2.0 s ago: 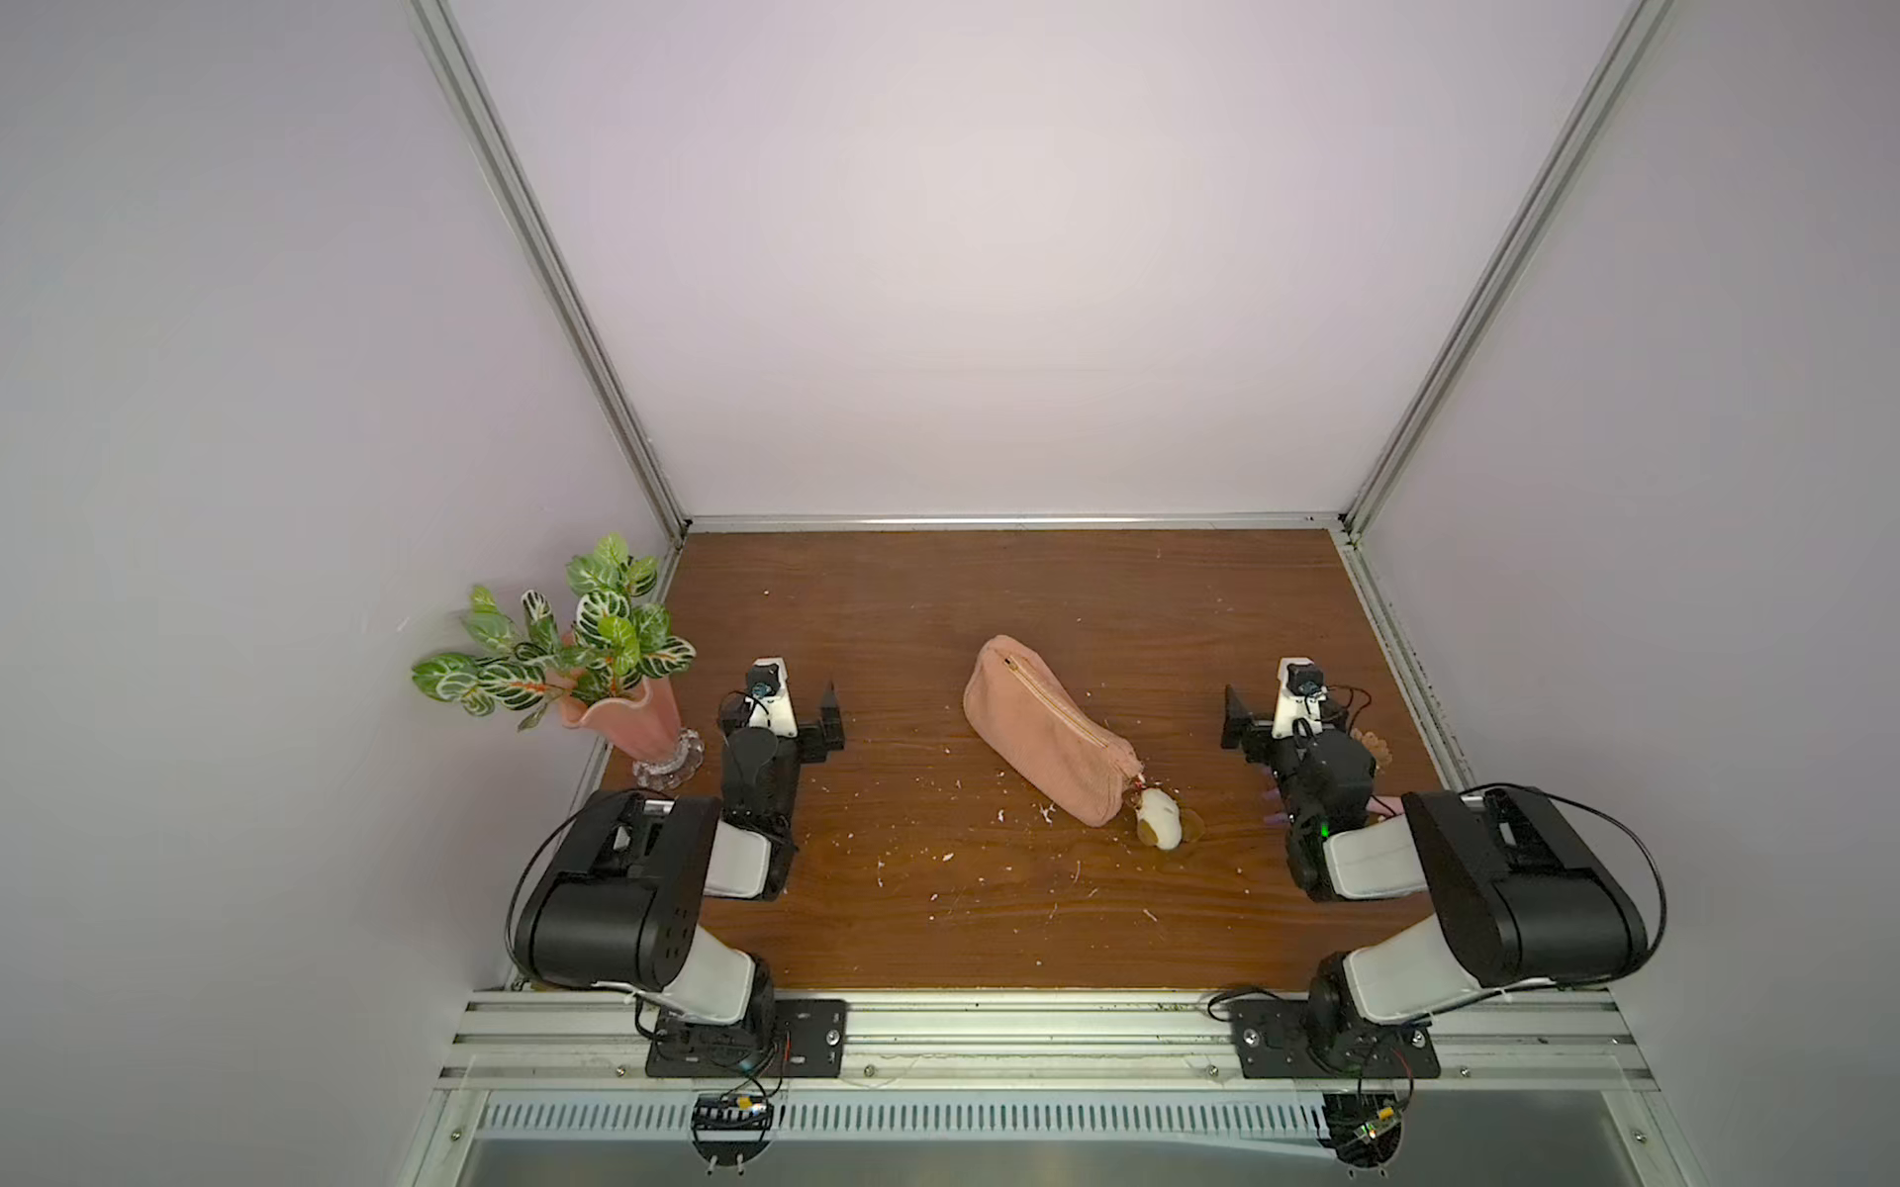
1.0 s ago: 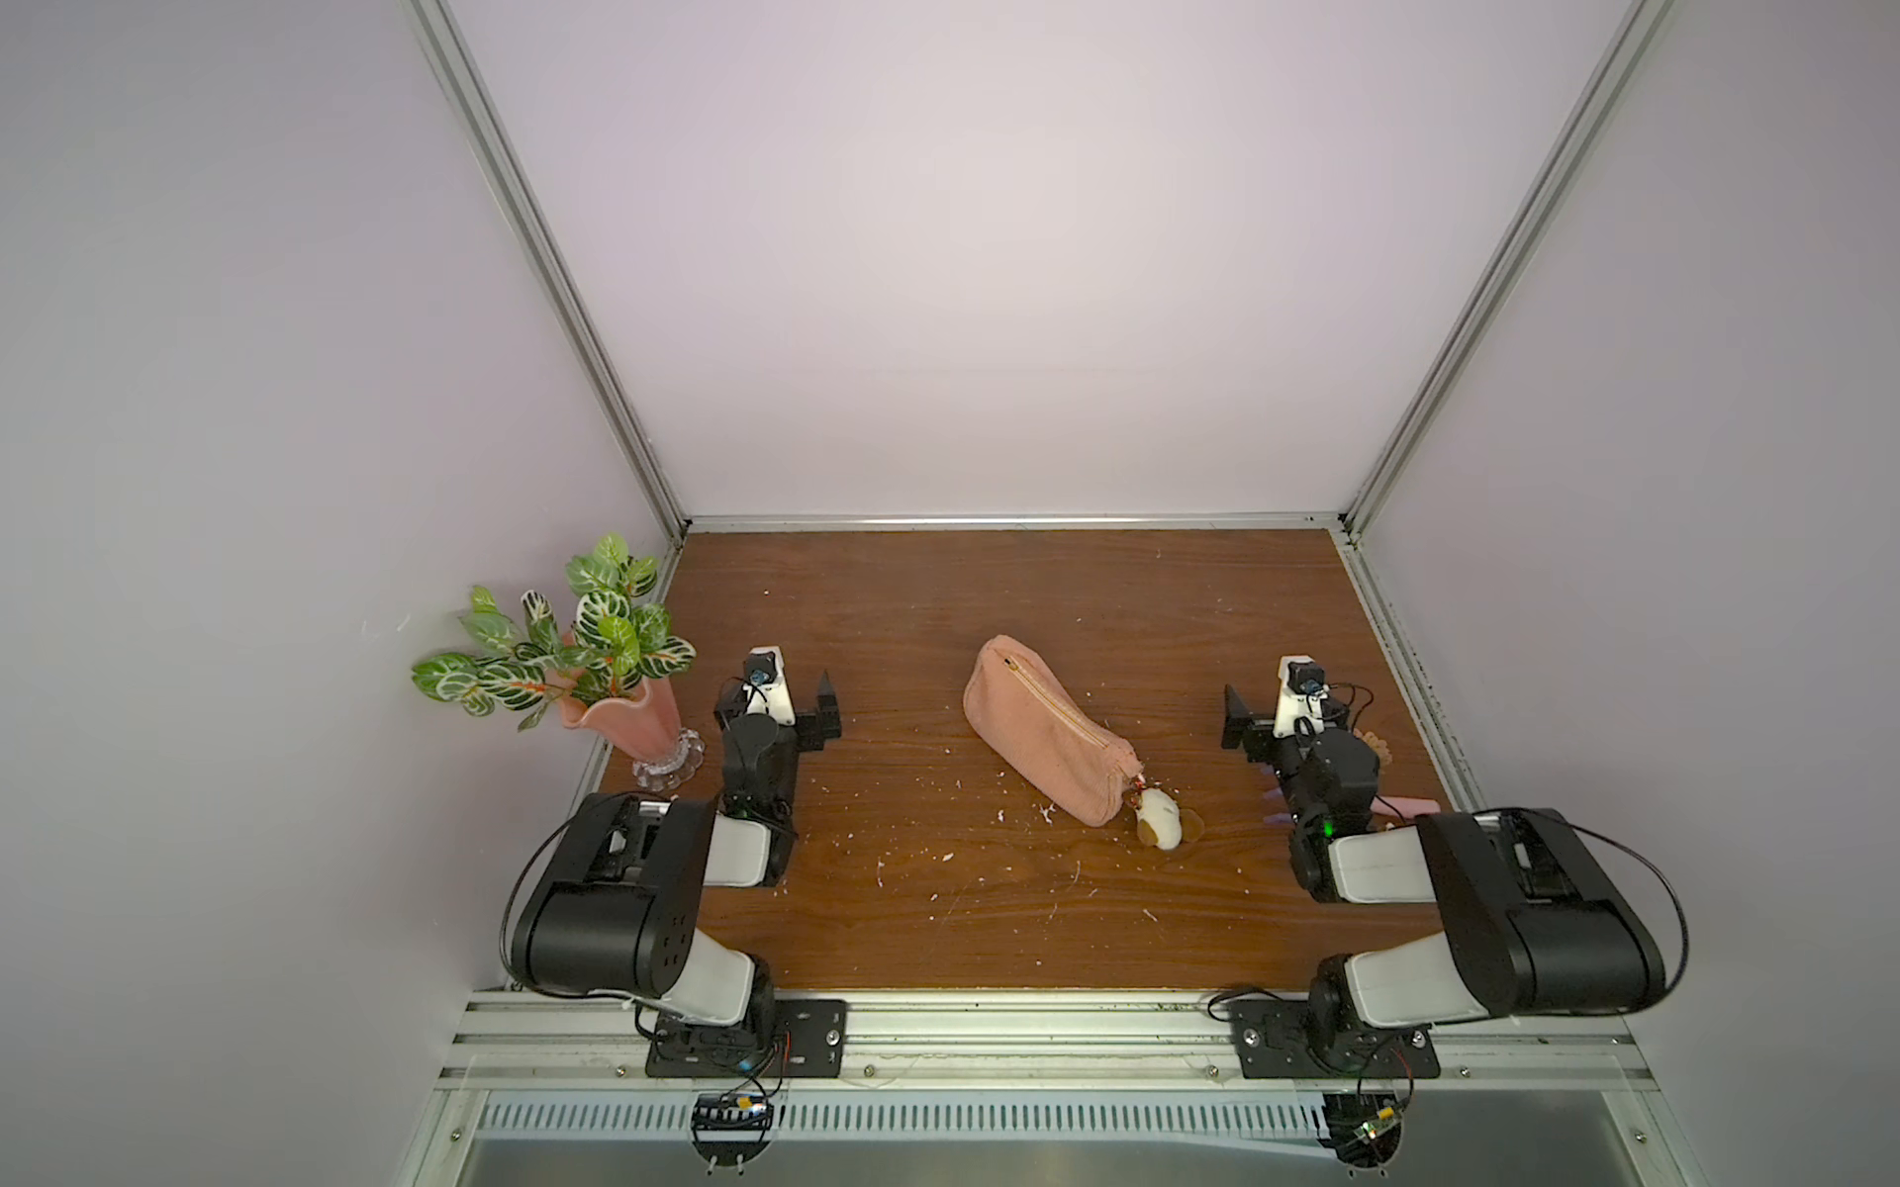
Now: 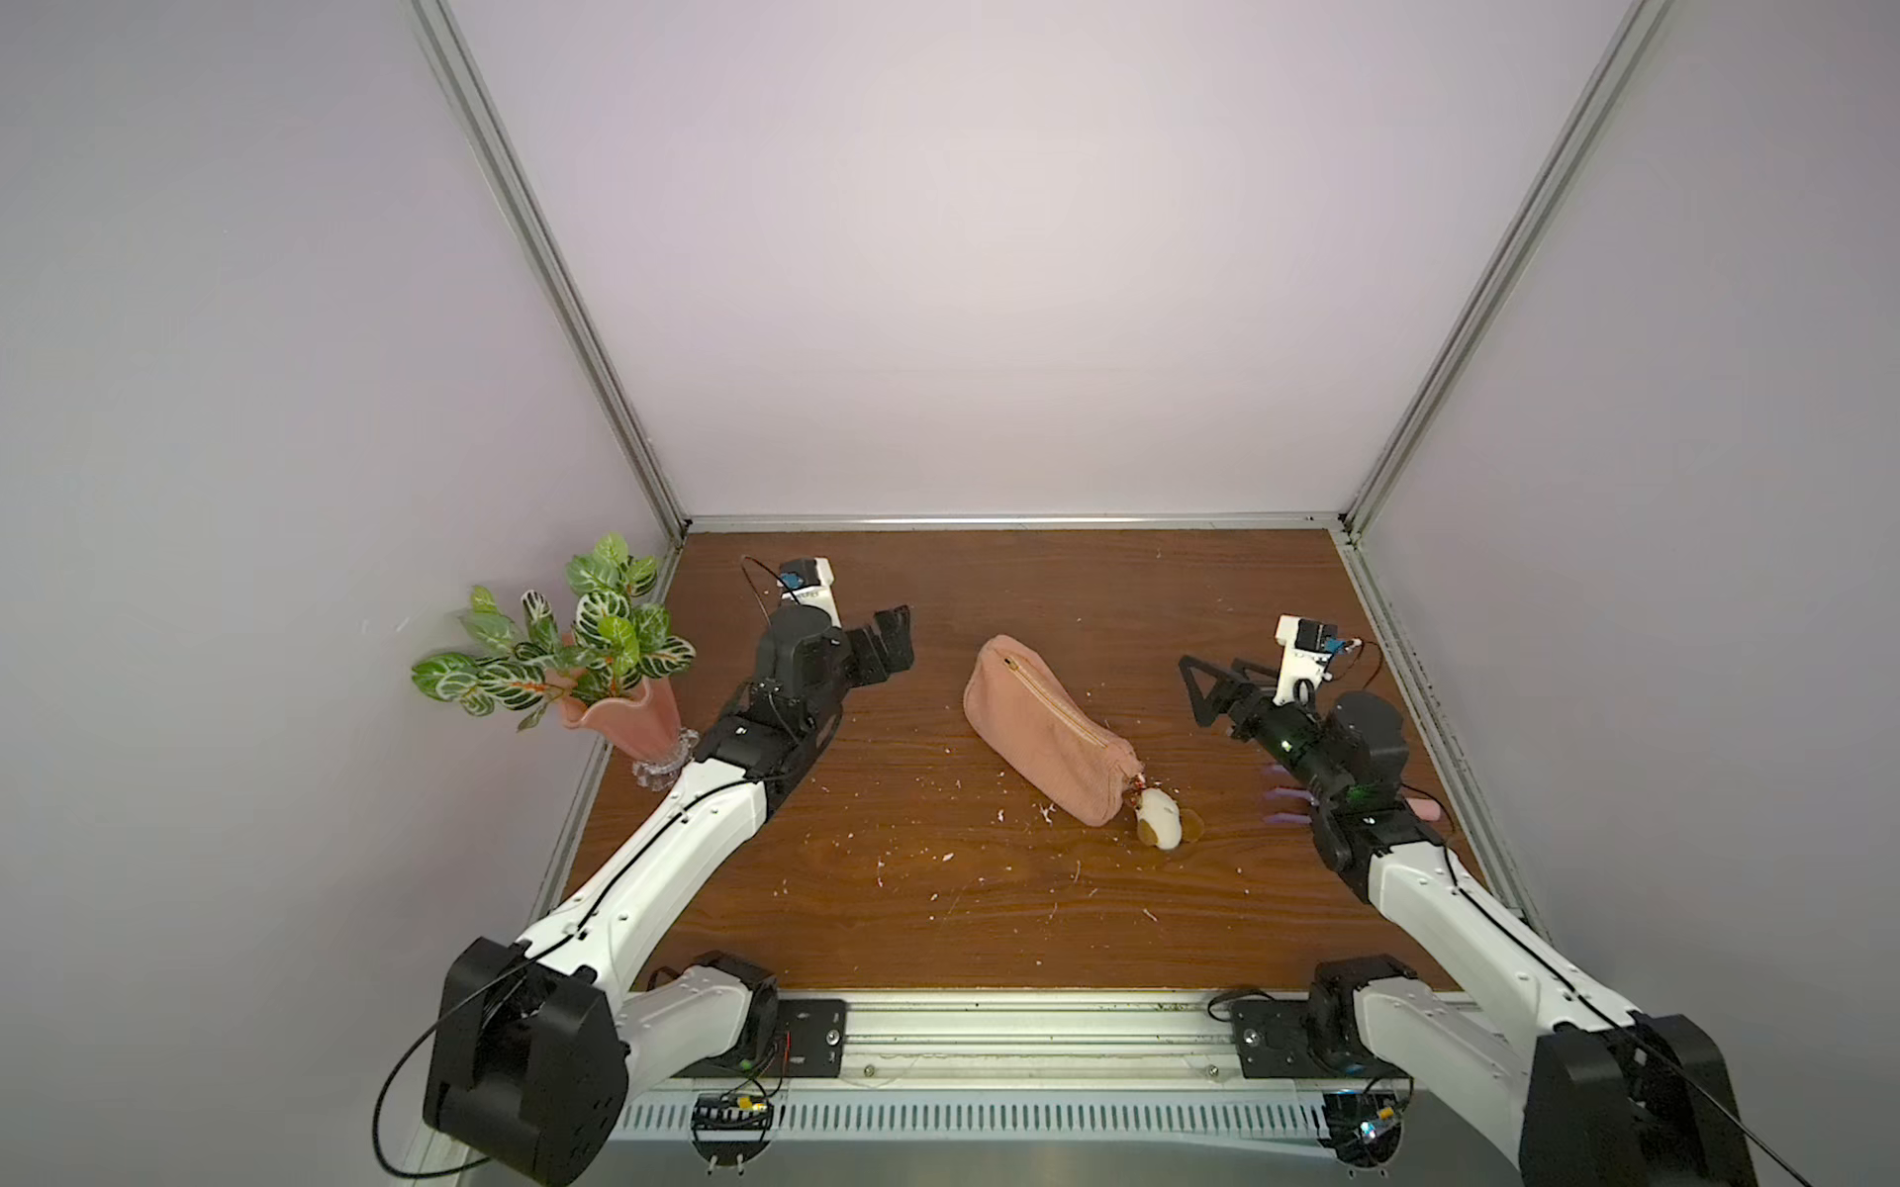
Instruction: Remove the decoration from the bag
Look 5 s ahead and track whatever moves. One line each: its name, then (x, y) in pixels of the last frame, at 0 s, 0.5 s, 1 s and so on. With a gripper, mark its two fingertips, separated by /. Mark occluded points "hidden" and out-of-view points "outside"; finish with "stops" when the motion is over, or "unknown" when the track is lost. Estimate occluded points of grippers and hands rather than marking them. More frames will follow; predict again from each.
pink fabric pouch bag: (1048, 730) (1048, 730) (1048, 730) (1048, 730) (1048, 730) (1048, 730) (1048, 730) (1045, 730) (1004, 736) (967, 739) (956, 736)
white and brown plush charm: (1158, 819) (1158, 819) (1158, 819) (1158, 819) (1158, 819) (1158, 819) (1158, 819) (1158, 819) (1119, 791) (1086, 773) (1078, 769)
left gripper: (870, 611)/(908, 605) (956, 643)/(983, 650) (1009, 657)/(1034, 676) (1049, 652)/(1075, 676) (1067, 606)/(1089, 627) (1013, 602)/(1031, 615) (1015, 627)/(1033, 639) (1004, 648)/(1014, 655) (954, 675)/(963, 678) (909, 688)/(918, 691) (899, 671)/(919, 678)
right gripper: (1182, 659)/(1235, 662) (1115, 688)/(1161, 686) (1107, 700)/(1145, 697) (1108, 693)/(1141, 689) (1113, 714)/(1146, 708) (1108, 762)/(1138, 751) (1091, 779)/(1126, 765) (1076, 772)/(1111, 757) (1039, 730)/(1072, 715) (1022, 702)/(1052, 687) (1066, 672)/(1103, 669)

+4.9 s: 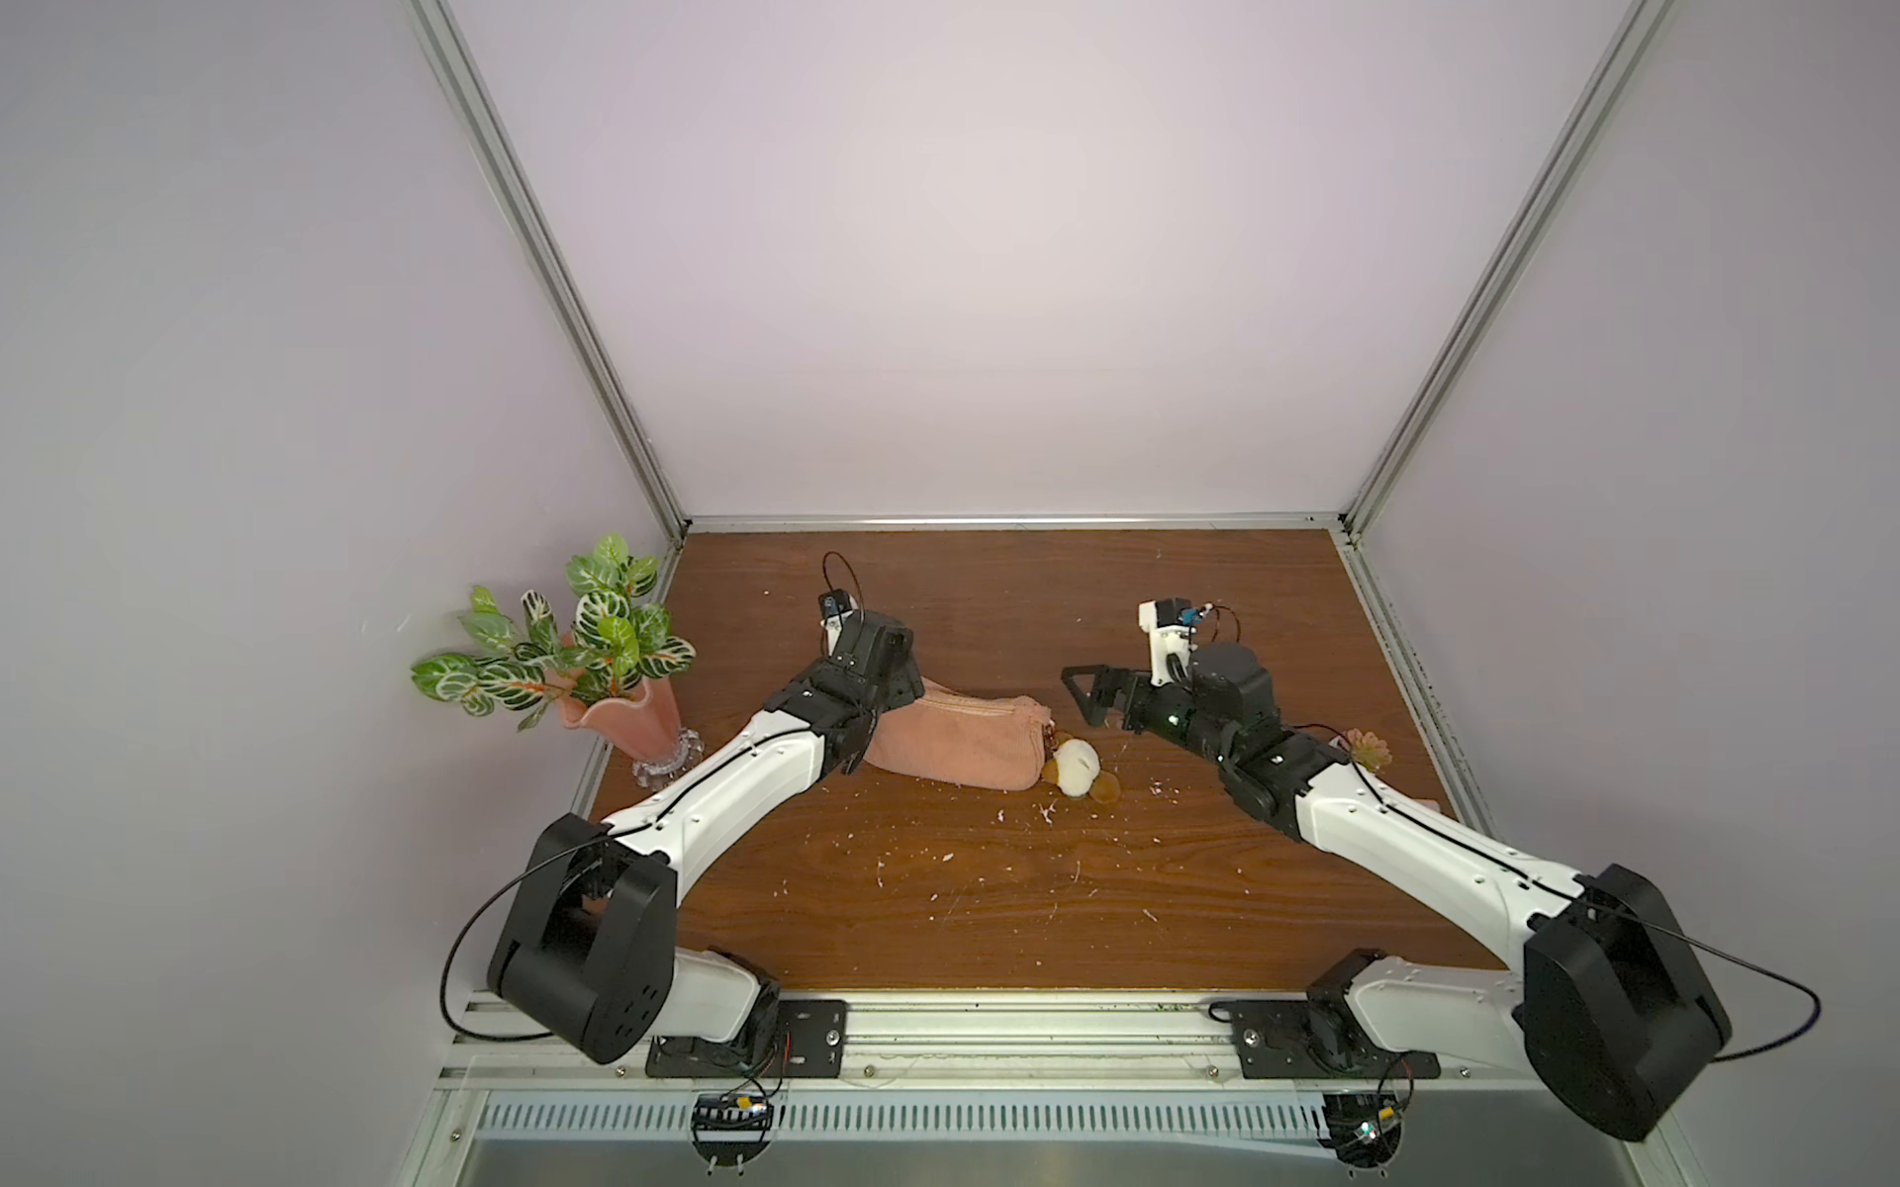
left gripper: (899, 680)/(917, 685) (899, 614)/(929, 626) (972, 631)/(1015, 638) (1022, 672)/(1067, 680) (1057, 700)/(1101, 712) (1040, 687)/(1076, 697) (1026, 677)/(1061, 682) stops
right gripper: (1063, 671)/(1098, 668) (1089, 683)/(1131, 677) (1078, 719)/(1113, 709) (1078, 734)/(1102, 721) (1078, 742)/(1096, 727) (1064, 742)/(1086, 729) (1056, 732)/(1078, 720) (1054, 703)/(1075, 691) (1046, 695)/(1064, 683) stops

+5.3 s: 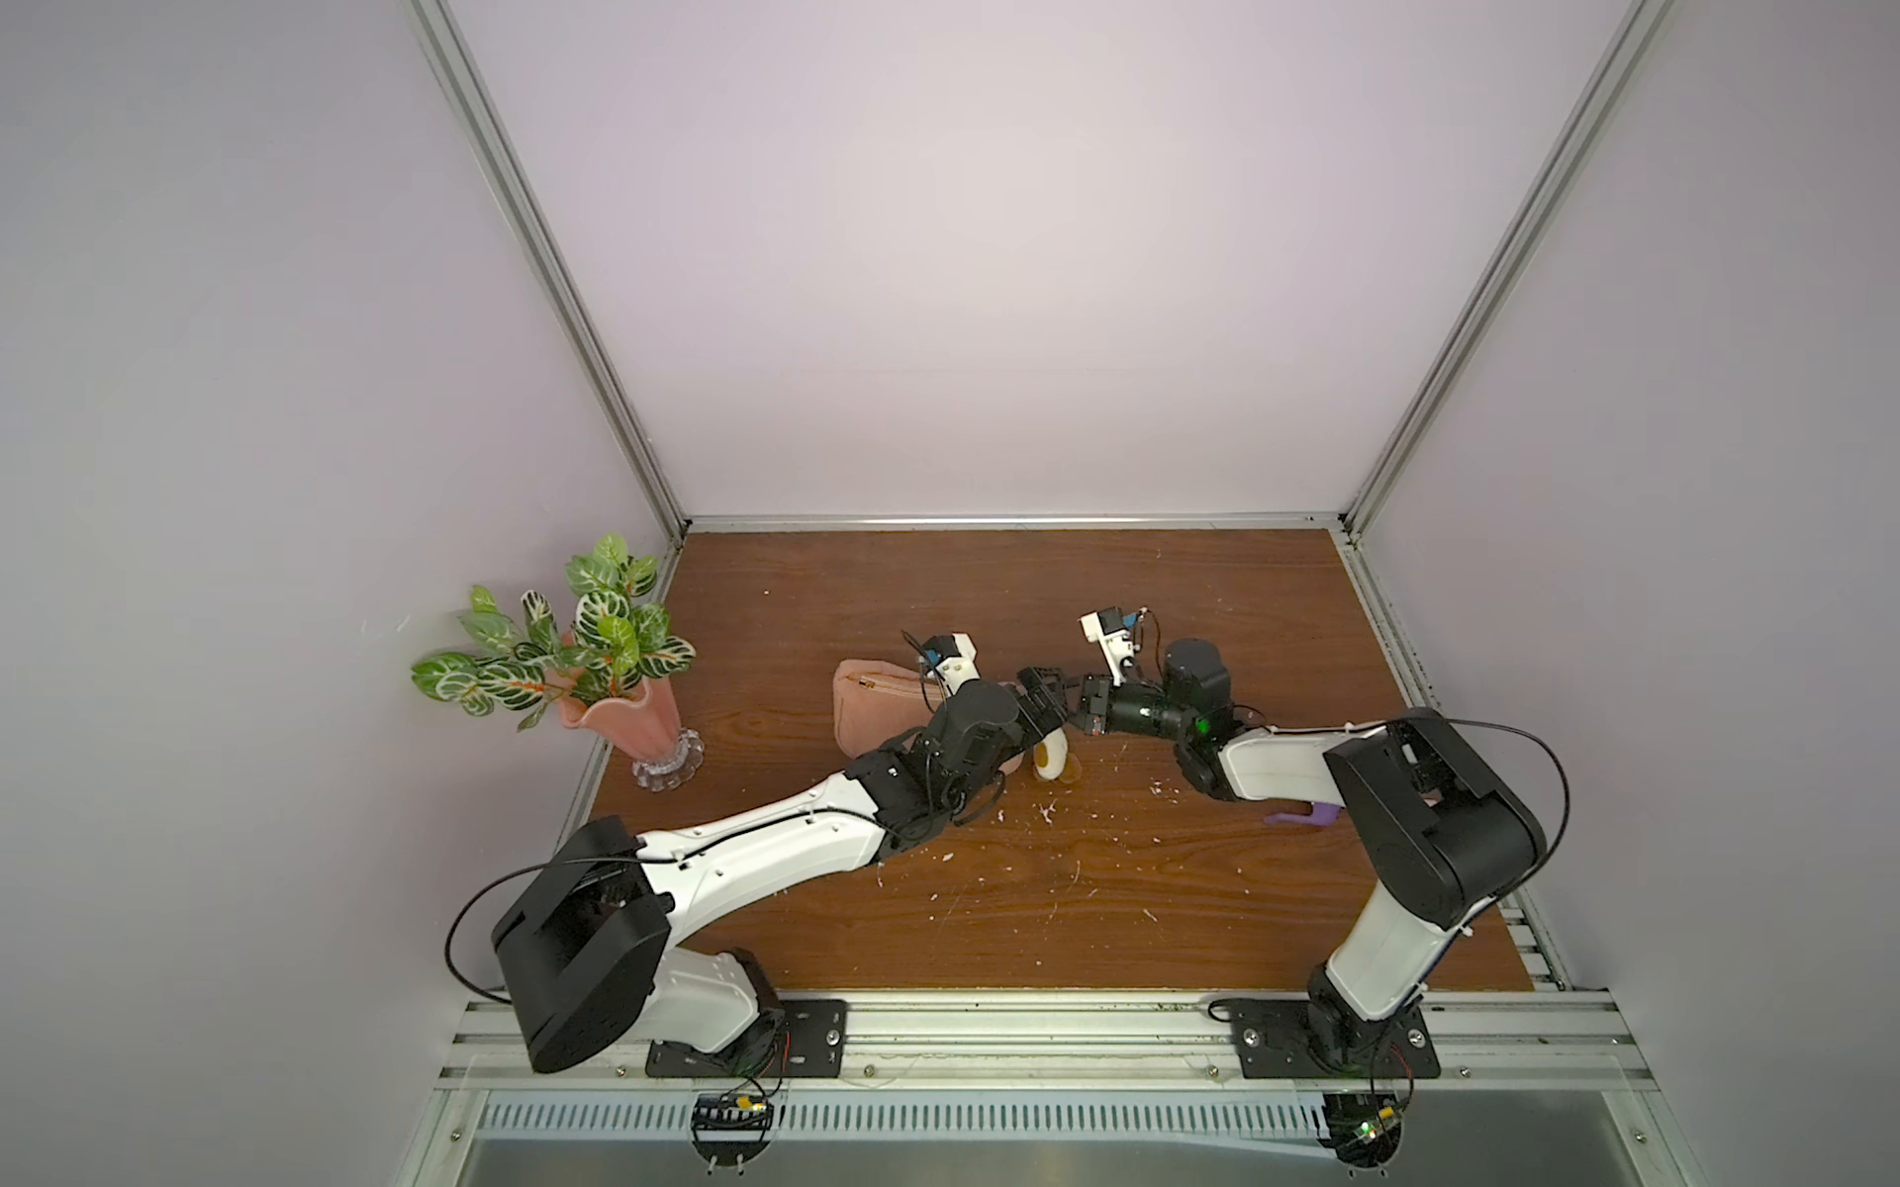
left gripper: (1024, 668)/(1060, 671) (1025, 669)/(1064, 674) (1032, 675)/(1069, 677) (1030, 680)/(1062, 680) (1030, 691)/(1050, 692) (1033, 697)/(1045, 700) (1031, 697)/(1043, 703) (1028, 699)/(1038, 703) (1033, 698)/(1041, 701) (1045, 692)/(1051, 697) (1050, 686)/(1056, 692)
right gripper: (1042, 694)/(1054, 685) (1048, 697)/(1056, 689) (1048, 697)/(1054, 691) (1048, 699)/(1054, 693) (1046, 700)/(1052, 694) (1047, 702)/(1053, 694) (1060, 684)/(1094, 673) (1097, 664)/(1142, 655) (1106, 678)/(1154, 671) (1078, 731)/(1125, 723) (1056, 750)/(1099, 741)

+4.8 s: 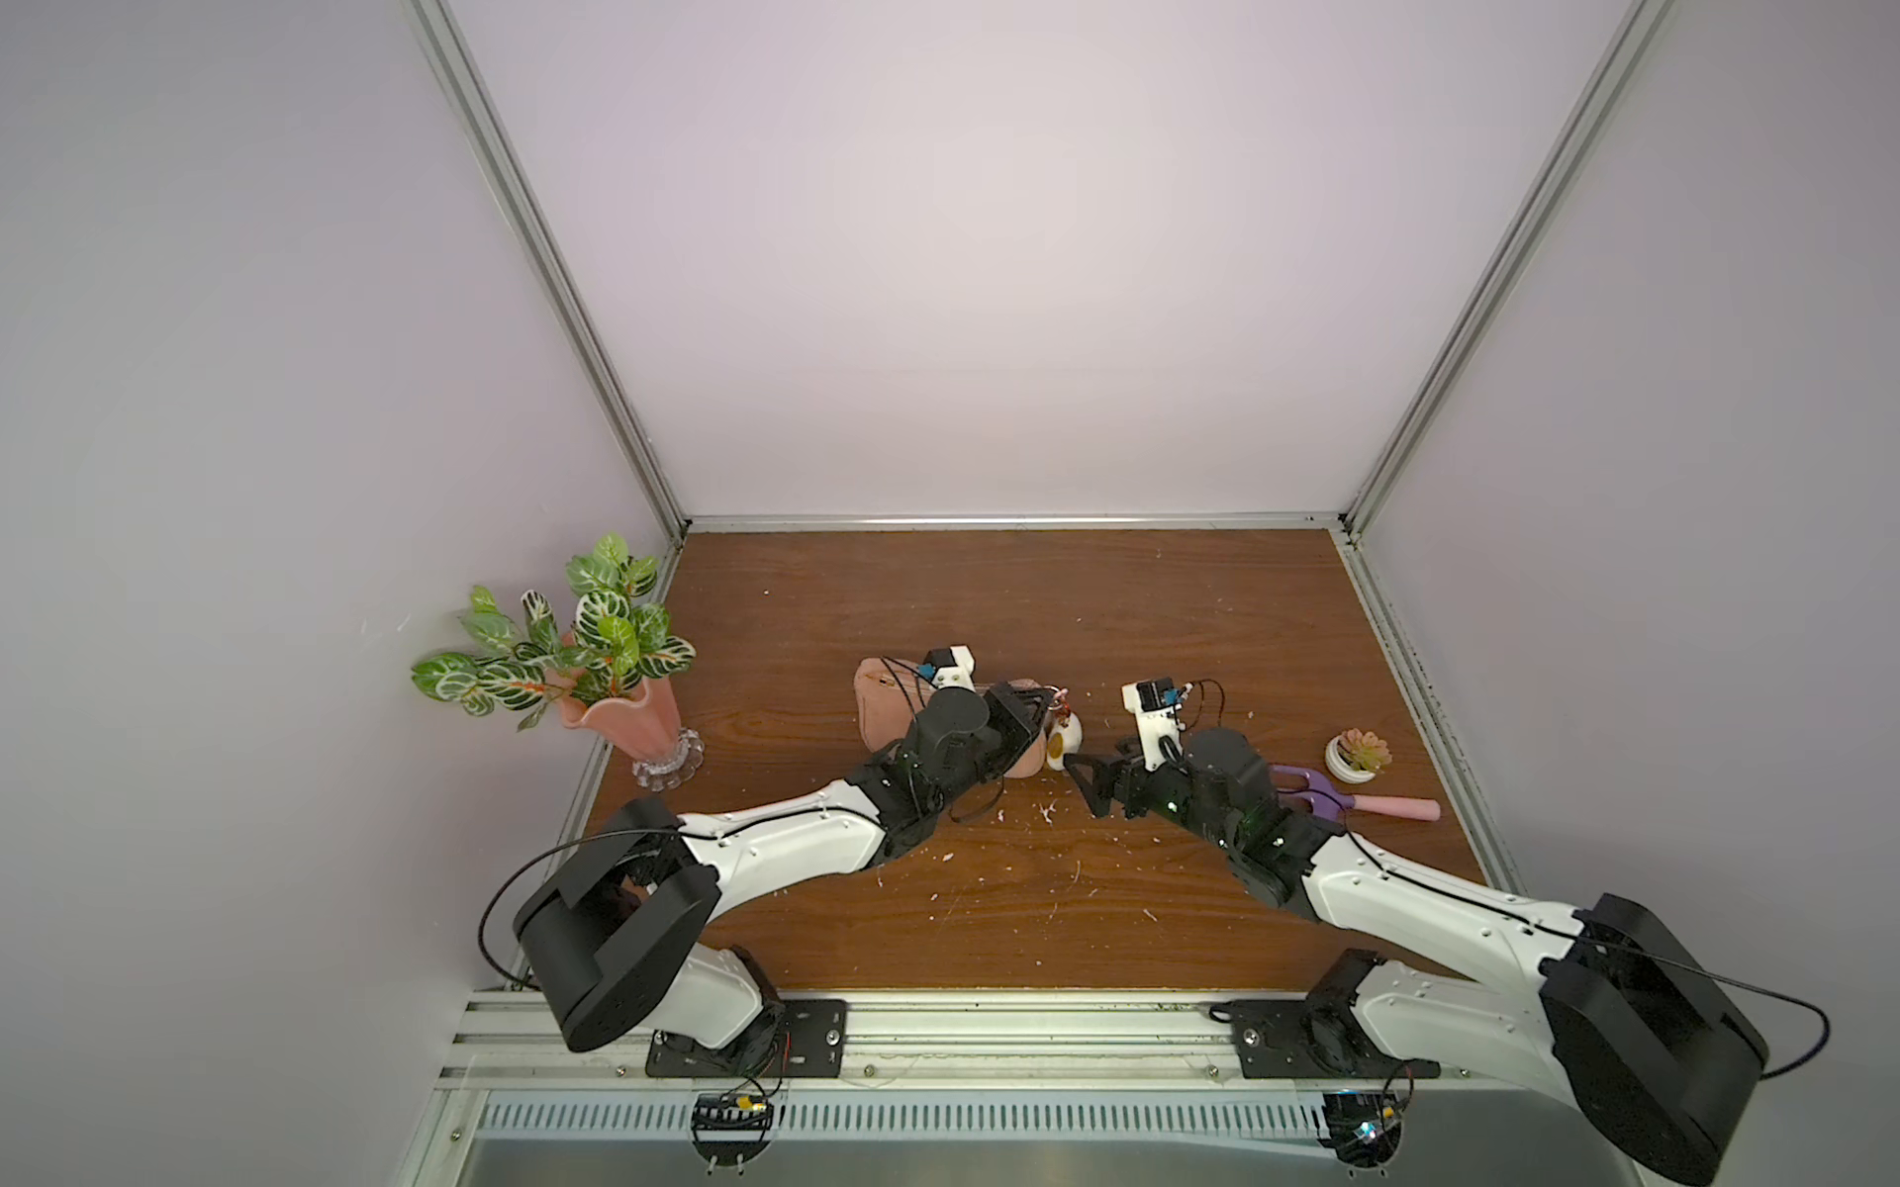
white and brown plush charm: (1063, 739) (1066, 736) (1054, 739) (1054, 757) (1046, 760) (1050, 746) (1051, 740) (1053, 737) (1057, 747) (1027, 769) (1042, 745)
right gripper: (1063, 760)/(1110, 751) (1048, 739)/(1087, 730) (1039, 724)/(1066, 721) (1048, 742)/(1063, 736) (1044, 757)/(1065, 748) (1056, 759)/(1091, 748) (1037, 767)/(1075, 755) (1040, 747)/(1066, 743) (1050, 750)/(1066, 744) (1024, 774)/(1042, 763) (1048, 745)/(1072, 736)

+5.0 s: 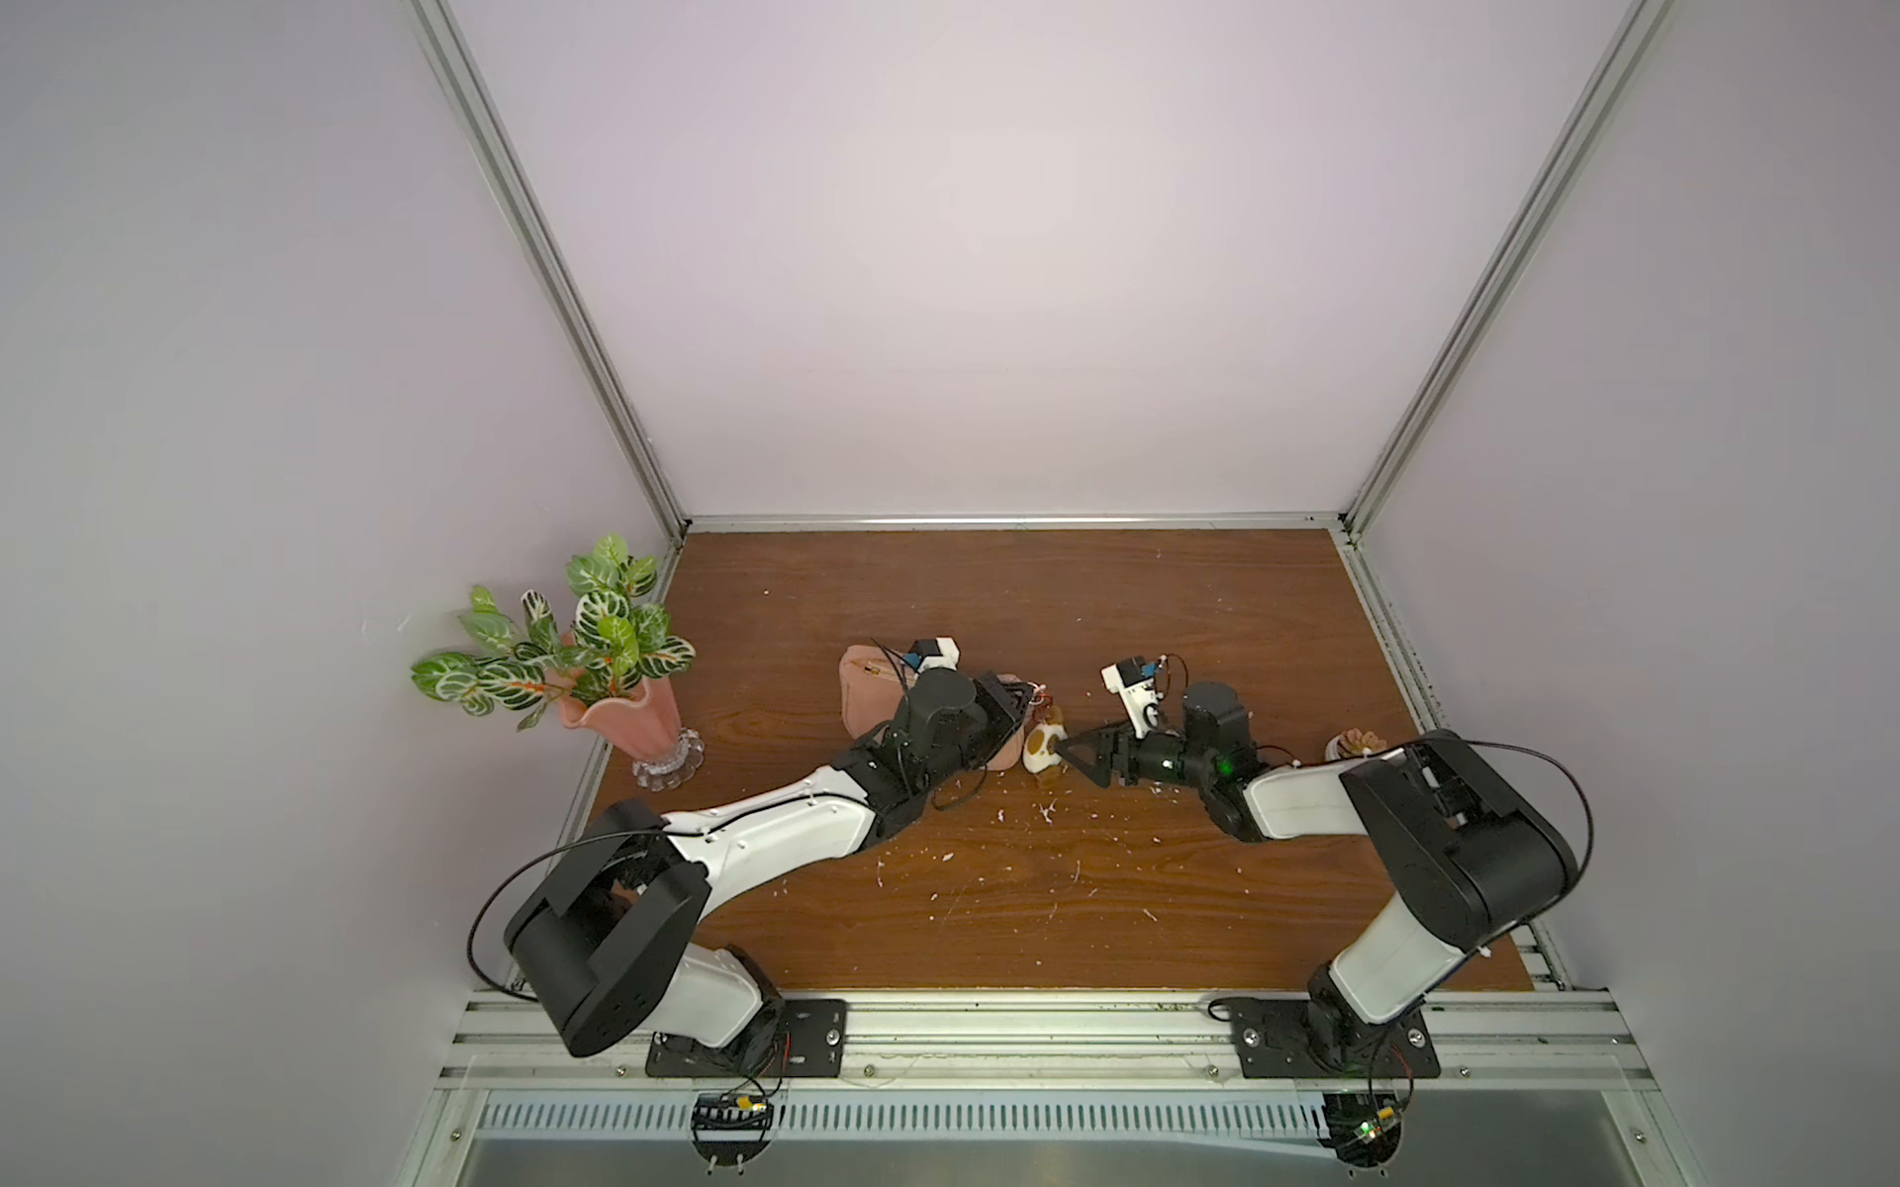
right gripper: (1048, 745)/(1072, 736) (1078, 739)/(1128, 724) (1064, 739)/(1116, 722) (1050, 729)/(1100, 711) (1039, 711)/(1081, 694) (1037, 706)/(1070, 692) (1039, 706)/(1063, 694) stops

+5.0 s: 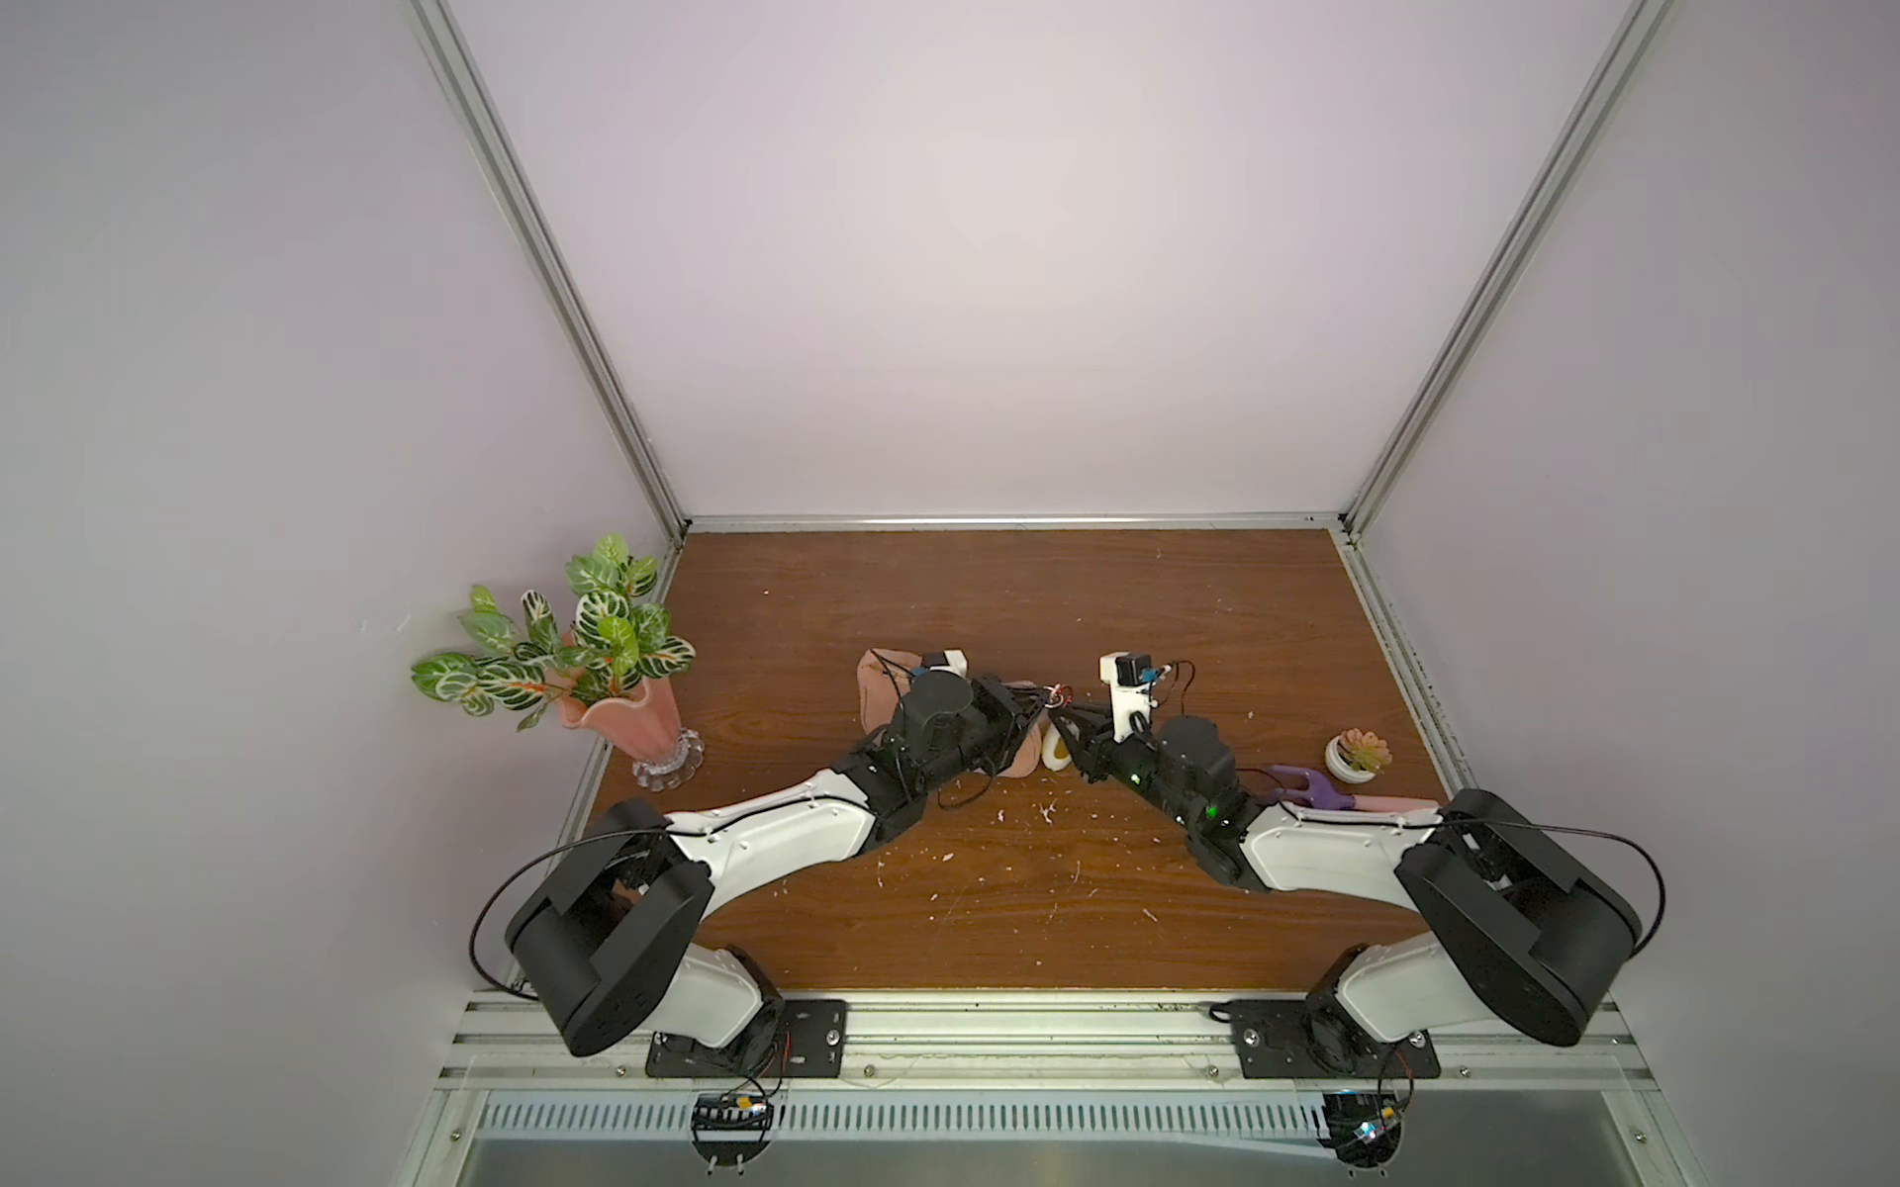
white and brown plush charm: (1057, 742) (1060, 739) (1060, 732) (1061, 715) (1080, 721) (1116, 757) (1128, 760) (1126, 751) (1089, 757) stops
left gripper: (1045, 688)/(1051, 694) (1045, 691)/(1051, 697) (1042, 682)/(1048, 688) (1042, 677)/(1048, 683) (1043, 679)/(1049, 685) (1051, 671)/(1057, 677) (1024, 638)/(1075, 644) (1018, 629)/(1072, 637) (1011, 618)/(1067, 623) (940, 596)/(995, 578) (751, 632)/(861, 602)
right gripper: (1048, 709)/(1060, 703) (1051, 709)/(1060, 703) (1052, 699)/(1061, 693) (1064, 680)/(1073, 674) (1089, 688)/(1098, 682) (1119, 727)/(1128, 721) (1110, 739)/(1125, 730) (1088, 710)/(1115, 698) (1110, 681)/(1138, 670) (1164, 659)/(1200, 666) (1271, 665)/(1354, 677)

